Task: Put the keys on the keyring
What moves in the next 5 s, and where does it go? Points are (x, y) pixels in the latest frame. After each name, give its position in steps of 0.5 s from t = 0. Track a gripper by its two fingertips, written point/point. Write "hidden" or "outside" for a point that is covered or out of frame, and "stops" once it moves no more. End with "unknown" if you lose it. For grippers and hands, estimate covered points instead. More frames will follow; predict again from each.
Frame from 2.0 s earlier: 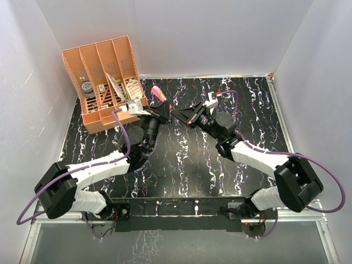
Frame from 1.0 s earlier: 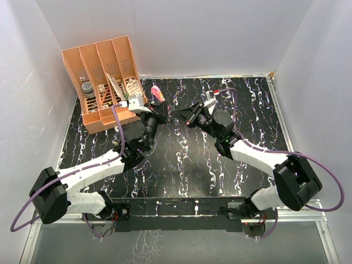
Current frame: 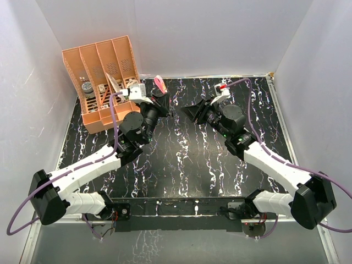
keyring with pink strap: (163, 90) (166, 89) (167, 87) (170, 88) (172, 87) (173, 88) (174, 88) (174, 87) (174, 86) stops
black-headed key: (171, 113) (172, 112) (171, 111) (173, 112) (175, 112) (176, 112) (178, 113) (177, 112) (176, 112) (178, 111) (178, 110)
robot's left gripper: (168, 92)/(169, 92) (172, 91)/(173, 91) (171, 92)/(172, 92) (173, 93)/(174, 93) (175, 93)/(176, 93) (176, 94)/(177, 94) (178, 94)/(178, 94) (178, 93)/(179, 93) (178, 92)/(179, 93) (179, 91)/(180, 91) (181, 90)/(182, 90)
robot's right gripper: (182, 108)/(186, 107) (185, 105)/(191, 102) (184, 106)/(190, 103) (180, 107)/(185, 103) (177, 105)/(182, 103) (176, 105)/(180, 103) (176, 104)/(179, 102) (176, 102)/(177, 102) stops

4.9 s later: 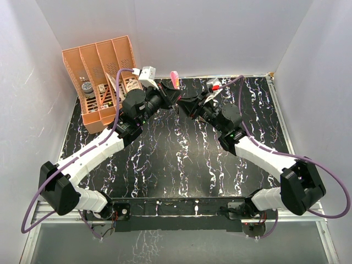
keyring with pink strap: (176, 84) (177, 84) (177, 84) (177, 84) (176, 84) hidden (182, 101) (185, 99) (185, 101) stops
robot's left gripper: (181, 90)/(181, 90) (181, 90)/(182, 90) (182, 90)/(182, 90) (182, 90)/(183, 90) (180, 91)/(182, 91) (177, 91)/(182, 91) (168, 92)/(176, 91) (161, 91)/(164, 91) (167, 88)/(169, 89) (168, 96)/(172, 100) (177, 100)/(180, 105)
robot's right gripper: (176, 100)/(177, 99) (176, 101)/(177, 100) (175, 101)/(177, 99) (176, 101)/(176, 100) (177, 102)/(178, 101) (178, 101)/(178, 101) (179, 103)/(179, 103) (185, 101)/(185, 101) (187, 101)/(187, 101) (184, 101)/(185, 101) (183, 102)/(183, 102)

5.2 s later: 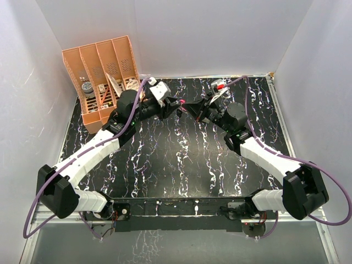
black-headed key: (179, 112) (180, 114) (179, 115) (179, 116) (178, 117) (178, 116) (178, 116) (180, 114) (184, 109) (184, 107) (185, 106)
robot's left gripper: (176, 99)/(180, 103) (173, 101)/(175, 105) (175, 101)/(177, 105) (176, 103)/(179, 107) (177, 102)/(179, 106) (178, 103)/(179, 104) (179, 103)/(180, 104) (180, 102)/(181, 103) (182, 95)/(182, 96) stops
robot's right gripper: (183, 104)/(183, 104) (183, 105)/(183, 105) (182, 106)/(182, 106) (181, 107)/(181, 107) (180, 108)/(180, 108) (180, 108)/(180, 108) (180, 107)/(181, 107) (182, 104)/(186, 100) (189, 99)/(194, 96) (189, 100)/(192, 99) (186, 102)/(190, 100)

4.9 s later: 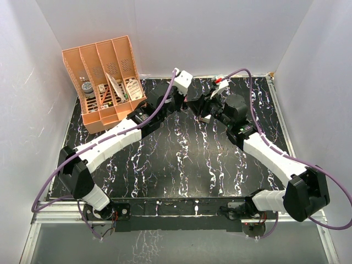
keyring with pink strap: (185, 101) (186, 101) hidden hidden (189, 104) (191, 103) (192, 106) (191, 106) (189, 107) (188, 108) (186, 108)
black-headed key: (185, 106) (185, 107) (187, 107) (188, 107) (190, 106) (195, 105) (195, 106) (195, 106) (194, 106) (193, 108) (191, 110)
robot's left gripper: (182, 93)/(183, 94) (183, 93)/(184, 93) (185, 94)/(185, 95) (185, 95)/(186, 95) (186, 95)/(187, 95) (191, 97)/(192, 97) (192, 100)/(192, 101) (191, 101)/(191, 101) (188, 100)/(188, 101) (189, 102)/(190, 103) (184, 98)/(185, 99)
robot's right gripper: (187, 102)/(190, 100) (185, 102)/(188, 101) (186, 101)/(188, 100) (189, 100)/(189, 99) (192, 97)/(192, 97) (195, 98)/(195, 98) (196, 99)/(196, 99) (196, 100)/(196, 100) (197, 99)/(199, 98) (195, 102)/(200, 100) (195, 103)/(201, 99)

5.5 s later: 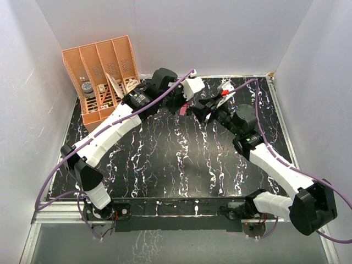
keyring with pink strap: (184, 109) (184, 110) (185, 112) (186, 112) (187, 111) (188, 109) (189, 109) (191, 107) (196, 100) (197, 98) (198, 96)
black-headed key: (189, 112) (190, 114) (190, 115) (191, 115) (192, 114) (192, 114) (193, 113) (196, 111) (202, 106) (203, 104) (203, 103)
robot's left gripper: (184, 103)/(184, 104) (185, 105)/(185, 106) (185, 107)/(185, 108) (185, 108)/(186, 109) (186, 107)/(186, 108) (183, 101)/(187, 107) (174, 88)/(182, 97) (171, 87)/(177, 90) (179, 88)/(185, 91) (186, 91)/(191, 92) (185, 88)/(191, 89)
robot's right gripper: (190, 106)/(198, 100) (188, 108)/(194, 103) (188, 108)/(192, 105) (189, 108)/(190, 107) (189, 107)/(189, 107) (190, 106)/(190, 106) (191, 104)/(191, 104) (197, 102)/(197, 102) (203, 97)/(203, 97) (205, 96)/(205, 96) (205, 94)/(205, 94)

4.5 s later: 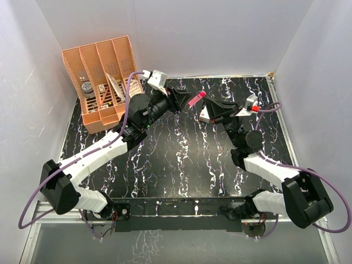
keyring with pink strap: (197, 98) (198, 96) (199, 95) (200, 95) (201, 94) (201, 94) (201, 94) (202, 95) (202, 95) (202, 95) (200, 91)
robot's left gripper: (187, 91)/(191, 93) (185, 88)/(191, 88) (189, 87)/(193, 88) (195, 92)/(199, 92) (197, 91)/(201, 92) (198, 91)/(202, 92) (199, 91)/(202, 91) (200, 89)/(203, 89) (201, 89)/(202, 90) (202, 90)/(202, 90) (197, 86)/(197, 86)
robot's right gripper: (205, 96)/(205, 96) (205, 94)/(205, 94) (206, 94)/(206, 93) (206, 93)/(207, 93) (206, 93)/(207, 93) (206, 93)/(207, 93) (206, 93)/(206, 93) (206, 93)/(207, 93) (207, 93)/(207, 93) (207, 93)/(207, 93) (214, 91)/(217, 90)

